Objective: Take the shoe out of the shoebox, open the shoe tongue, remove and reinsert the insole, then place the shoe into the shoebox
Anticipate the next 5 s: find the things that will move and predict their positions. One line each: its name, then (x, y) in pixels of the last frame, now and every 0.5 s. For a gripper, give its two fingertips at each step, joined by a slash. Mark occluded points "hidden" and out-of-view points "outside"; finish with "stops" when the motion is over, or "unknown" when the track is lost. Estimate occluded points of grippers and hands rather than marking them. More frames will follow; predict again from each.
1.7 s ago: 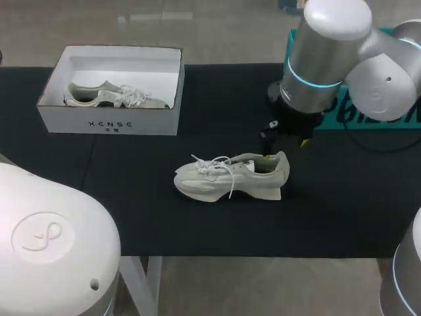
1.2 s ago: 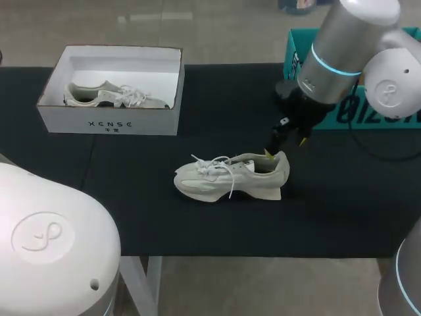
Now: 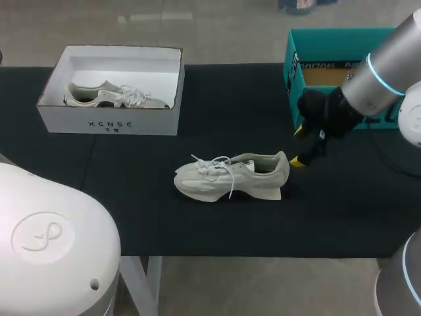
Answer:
white sneaker: (232, 177) (232, 177) (232, 177) (232, 177) (232, 177) (231, 177) (230, 177) (230, 177) (242, 172) stops
robot's right gripper: (294, 163)/(298, 139) (301, 172)/(297, 148) (295, 174)/(292, 150) (294, 179)/(290, 153) (289, 188)/(285, 162) (278, 190)/(275, 165) (272, 194)/(269, 169) (270, 194)/(269, 172) (283, 188)/(280, 166) stops

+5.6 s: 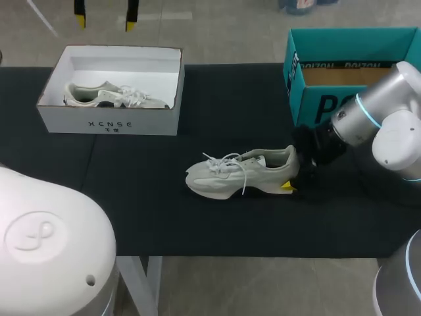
robot's left gripper: (89, 29)/(127, 33) (122, 68)/(158, 70) (139, 68)/(175, 68) (180, 86)/(218, 83) (208, 122)/(244, 123) (227, 140)/(261, 144) (234, 151)/(266, 157) (235, 155)/(266, 162) (229, 148)/(254, 151) (246, 156)/(248, 156) (228, 145)/(229, 145)

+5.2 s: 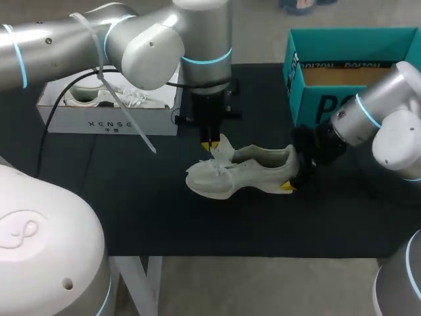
robot's left gripper: (212, 148)/(212, 148) (193, 168)/(193, 168) (196, 152)/(218, 147) (191, 131)/(225, 127) (200, 128)/(224, 127) (219, 117)/(224, 121) (227, 116)/(227, 116) (227, 122)/(227, 122) (242, 125)/(242, 125) (256, 139)/(256, 139) (266, 153)/(266, 153)

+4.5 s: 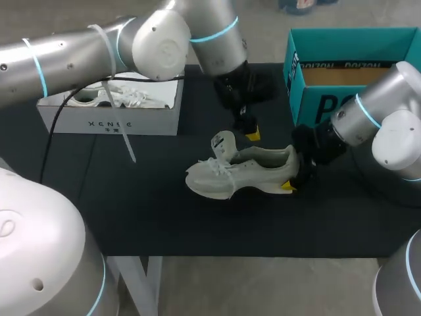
robot's left gripper: (256, 139)/(256, 139) (266, 153)/(266, 153) (270, 168)/(270, 168) (261, 175)/(261, 175) (256, 181)/(256, 181) (254, 182)/(254, 185) (252, 182)/(252, 185) (251, 182)/(251, 182) (249, 171)/(249, 171) (247, 168)/(247, 168) (260, 174)/(260, 174)

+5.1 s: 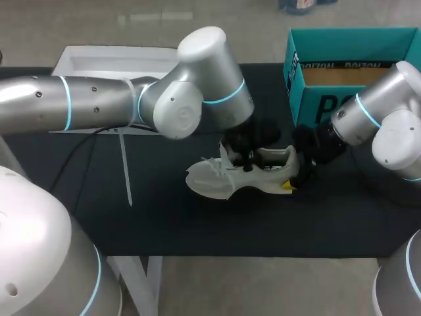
robot's left gripper: (262, 175)/(262, 175) (262, 173)/(262, 173) (260, 178)/(260, 178) (260, 182)/(260, 182) (259, 185)/(259, 187) (257, 182)/(256, 192) (254, 178)/(253, 189) (252, 180)/(252, 183) (254, 181)/(254, 182) (255, 179)/(255, 180) (255, 175)/(255, 175)

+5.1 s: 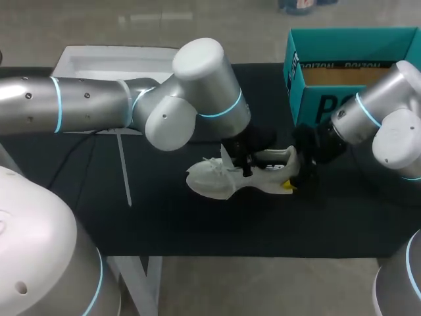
robot's left gripper: (256, 173)/(256, 173) (255, 166)/(255, 166) (253, 161)/(253, 161) (246, 153)/(246, 153) (254, 156)/(254, 156) (262, 158)/(262, 158) (262, 160)/(262, 164) (263, 164)/(263, 165) (263, 162)/(263, 169) (260, 168)/(260, 175) (261, 175)/(261, 176)

